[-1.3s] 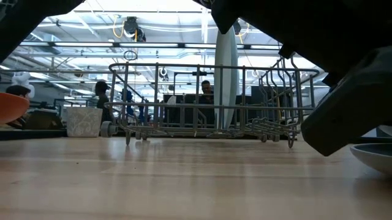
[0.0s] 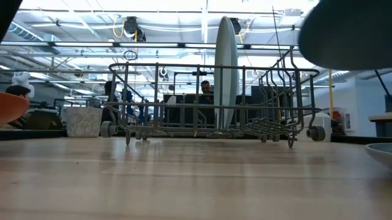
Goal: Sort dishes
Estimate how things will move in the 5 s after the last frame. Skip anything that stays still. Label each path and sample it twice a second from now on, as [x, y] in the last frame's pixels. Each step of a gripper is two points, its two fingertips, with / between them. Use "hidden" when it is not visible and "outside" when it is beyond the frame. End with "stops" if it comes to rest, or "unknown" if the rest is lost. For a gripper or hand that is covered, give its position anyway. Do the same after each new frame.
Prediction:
blue plate: [361, 31] hidden hidden hidden hidden [194, 30] [205, 51] [201, 53] [197, 60] [200, 70] [203, 73]
robot's left gripper: outside outside outside outside outside outside [195, 8]/[195, 8] [188, 7]/[188, 7] [188, 0]/[188, 0] [191, 12]/[191, 12] [197, 21]/[198, 20]

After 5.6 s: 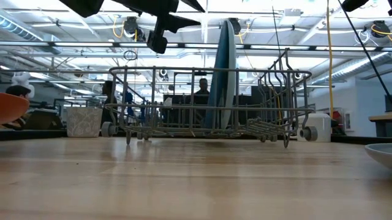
gray plate: [387, 155] [387, 155] [387, 155] [387, 155] [387, 155] [387, 155] hidden [377, 156] [369, 95] [357, 42] [349, 13]
robot's left gripper: [200, 22]/[203, 11] outside outside [328, 5]/[332, 7] [374, 96]/[354, 125] outside/[381, 152] outside outside outside outside outside

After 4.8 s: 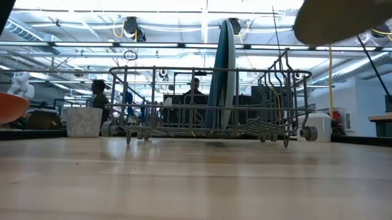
gray plate: [349, 13] hidden hidden hidden [178, 6] [182, 27] [187, 61] [186, 69] [182, 76] [182, 79] [185, 78]
robot's left gripper: outside outside outside outside outside outside [184, 5]/[184, 5] [183, 14]/[183, 14] [181, 25]/[181, 25] [182, 29]/[183, 28] [183, 29]/[184, 26]

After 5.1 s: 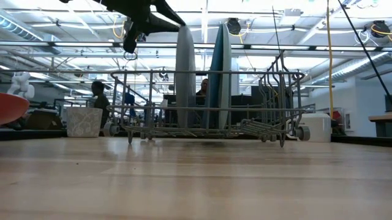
red-orange plate: [7, 108] [7, 108] [7, 108] [7, 108] [7, 108] [7, 108] [7, 108] [8, 111] [13, 106] [28, 75] [42, 40]
robot's left gripper: [182, 29]/[185, 24] [183, 24]/[190, 8] outside outside [70, 26]/[66, 6] [39, 53]/[11, 49] [42, 98]/[10, 97] [38, 122]/[13, 122] [37, 110]/[36, 111] [70, 63]/[70, 63] outside

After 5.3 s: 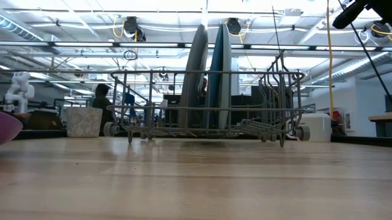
red-orange plate: hidden hidden hidden [155, 1] [155, 3] [157, 6] [159, 8] [160, 9] [162, 10] [155, 7] [155, 14]
robot's left gripper: outside outside outside outside [155, 15]/[155, 15] [151, 26]/[151, 26] [151, 32]/[151, 32] [149, 36]/[149, 36] [148, 42]/[148, 42] [150, 35]/[150, 35] [151, 32]/[151, 32]
robot's right gripper: outside outside outside outside outside outside outside [177, 3]/outside [176, 16]/[171, 9] outside outside

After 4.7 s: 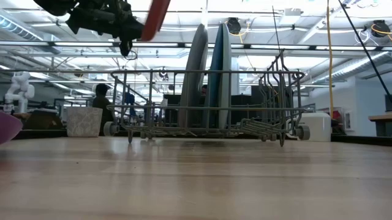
red-orange plate: [159, 9] [153, 18] [162, 44] [168, 52] [166, 50] [165, 49] [165, 56] [167, 61] [168, 59] [163, 59] [160, 57]
robot's left gripper: [151, 33]/[151, 33] [152, 30]/[152, 30] [161, 44]/[161, 44] [167, 50]/[167, 50] [167, 43]/[167, 43] [167, 44]/[167, 44] [167, 50]/[167, 50] [167, 53]/[167, 53] [167, 50]/[167, 50] [166, 45]/[166, 45] [166, 47]/[166, 47]
robot's right gripper: outside outside outside outside [181, 2]/[191, 10] [170, 10]/[179, 18] [170, 17]/[180, 24] [174, 21]/[187, 29] [175, 31]/[187, 37] [179, 38]/[185, 40] [185, 40]/[185, 41]

